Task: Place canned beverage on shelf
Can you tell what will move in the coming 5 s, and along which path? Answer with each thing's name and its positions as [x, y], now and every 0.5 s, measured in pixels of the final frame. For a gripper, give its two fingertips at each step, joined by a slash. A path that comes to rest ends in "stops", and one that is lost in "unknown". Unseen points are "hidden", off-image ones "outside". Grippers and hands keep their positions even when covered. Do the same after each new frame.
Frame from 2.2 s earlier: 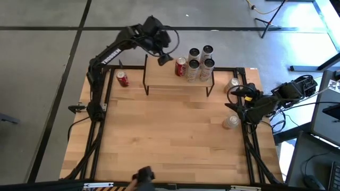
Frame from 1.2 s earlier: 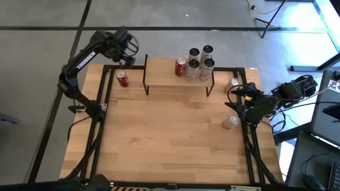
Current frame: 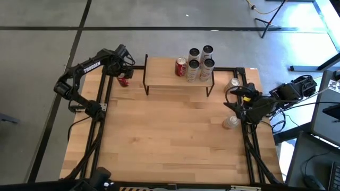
red soda can: [123, 79] [123, 81] [138, 100] [153, 120] [167, 136] [167, 137] [167, 137] hidden hidden hidden hidden
robot's left gripper: [117, 76]/[127, 78] [118, 77]/[126, 81] [124, 89]/[129, 94] [146, 112]/[150, 119] [163, 127]/[164, 137] [164, 129]/[162, 138] [165, 126]/[163, 138] [163, 120]/[164, 134] [155, 110]/[165, 122] [161, 118]/[172, 127] [163, 124]/[175, 132]
robot's right gripper: [224, 103]/[230, 93] [224, 103]/[230, 93] [224, 105]/[230, 94] [215, 118]/[218, 106] [206, 132]/[209, 119] [204, 133]/[207, 120] [204, 133]/[207, 120] [205, 134]/[207, 120] [206, 134]/[208, 120] [206, 133]/[208, 119] [208, 139]/[208, 124]

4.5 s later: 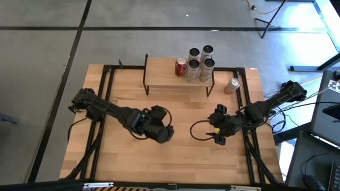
red soda can: hidden hidden hidden [165, 131] [165, 132] [166, 132] [173, 127] [167, 123] [159, 119] [161, 116] [164, 115]
robot's left gripper: [161, 118]/[172, 127] [163, 124]/[175, 132] [163, 127]/[175, 133] [160, 124]/[172, 130] [159, 127]/[171, 132] [158, 132]/[169, 137] [168, 125]/[174, 131] [174, 104]/[179, 110] [158, 113]/[162, 119] [156, 110]/[160, 118] [161, 111]/[164, 118]
robot's right gripper: [206, 133]/[208, 119] [208, 139]/[208, 124] [209, 139]/[209, 124] [209, 138]/[209, 124] [209, 139]/[209, 125] [208, 140]/[208, 125] [212, 133]/[212, 119] [219, 111]/[221, 97] [216, 114]/[218, 100] stops

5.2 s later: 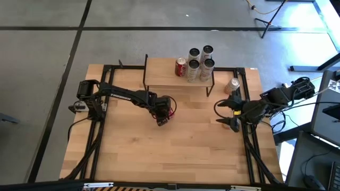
red soda can: [165, 115] [163, 116] [170, 115] [183, 113] [181, 122] [181, 125] [182, 125] [181, 122] [170, 125] [167, 127] [169, 128]
robot's left gripper: [160, 111]/[164, 118] [159, 112]/[164, 121] [166, 119]/[171, 126] [184, 112]/[185, 120] [184, 121]/[181, 131] [183, 128]/[179, 138] [184, 126]/[180, 136] [167, 123]/[167, 135] [164, 118]/[165, 130] [162, 121]/[163, 133] [162, 120]/[163, 133]
robot's right gripper: [216, 120]/[218, 106] [217, 121]/[219, 107] [218, 123]/[219, 109] [207, 122]/[207, 107] [184, 128]/[182, 111] [179, 130]/[177, 114] [175, 133]/[172, 121] [174, 127]/[176, 116] [163, 128]/[166, 119] [162, 132]/[165, 124] [162, 135]/[165, 123]

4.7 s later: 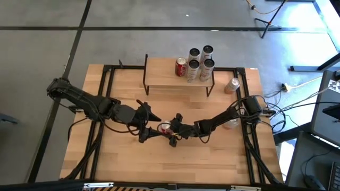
red soda can: [166, 128] [171, 128] [174, 128] [173, 127] [173, 127] [173, 127] [173, 126] [173, 126] [173, 111] [176, 92] [179, 81]
robot's left gripper: [162, 121]/[163, 133] [162, 120]/[163, 133] [161, 118]/[163, 131] [162, 116]/[166, 128] [169, 115]/[177, 125] [172, 118]/[180, 127] [170, 118]/[179, 127] [173, 120]/[178, 128] [175, 109]/[175, 118] [178, 81]/[178, 90] [180, 72]/[181, 79]
robot's right gripper: [161, 133]/[164, 124] [162, 135]/[164, 125] [170, 131]/[173, 119] [184, 126]/[186, 114] [199, 128]/[201, 115] [203, 129]/[204, 117] [203, 130]/[205, 117] [203, 130]/[204, 117] [202, 127]/[204, 115] [202, 119]/[203, 107] [206, 111]/[208, 99]

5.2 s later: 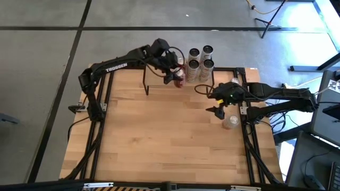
silver and orange can: [231, 123] [231, 123] [231, 123] [231, 123] [231, 123] [231, 123] [231, 123] [231, 123] [230, 122] [224, 121] [195, 118]
robot's left gripper: [181, 70]/[182, 78] [181, 68]/[182, 77] [182, 67]/[182, 76] [182, 66]/[183, 77] [179, 55]/[181, 68] [174, 78]/[177, 91] [176, 100]/[178, 114] [176, 102]/[178, 115] [176, 102]/[178, 115] [168, 105]/[168, 119] [155, 106]/[152, 121]
robot's right gripper: [206, 109]/[208, 99] [206, 108]/[209, 98] [207, 109]/[210, 98] [207, 109]/[210, 98] [207, 109]/[210, 98] [223, 113]/[227, 103] [232, 118]/[239, 110] [230, 121]/[237, 113] [230, 123]/[237, 115] [228, 123]/[233, 117] [198, 119]/[199, 111]

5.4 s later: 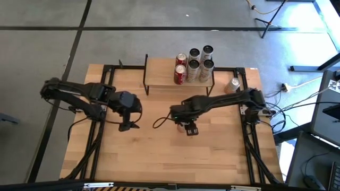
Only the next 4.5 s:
silver and orange can: [183, 125] [183, 126] [183, 126] [183, 126] [183, 126] [183, 126] [184, 125] [184, 125] [182, 119] [170, 88]
robot's left gripper: [142, 113]/[140, 127] [145, 114]/[142, 128] [149, 113]/[148, 127] [171, 116]/[174, 127] [184, 113]/[189, 125] [185, 110]/[191, 122] [188, 116]/[191, 130] [185, 117]/[188, 130] [183, 118]/[187, 125] [170, 83]/[173, 92]
robot's right gripper: [187, 126]/[186, 118] [186, 128]/[185, 119] [188, 131]/[186, 117] [205, 130]/[204, 115] [218, 129]/[217, 114] [222, 126]/[220, 111] [221, 125]/[220, 110] [220, 124]/[220, 110] [220, 123]/[220, 109] [215, 104]/[221, 91]

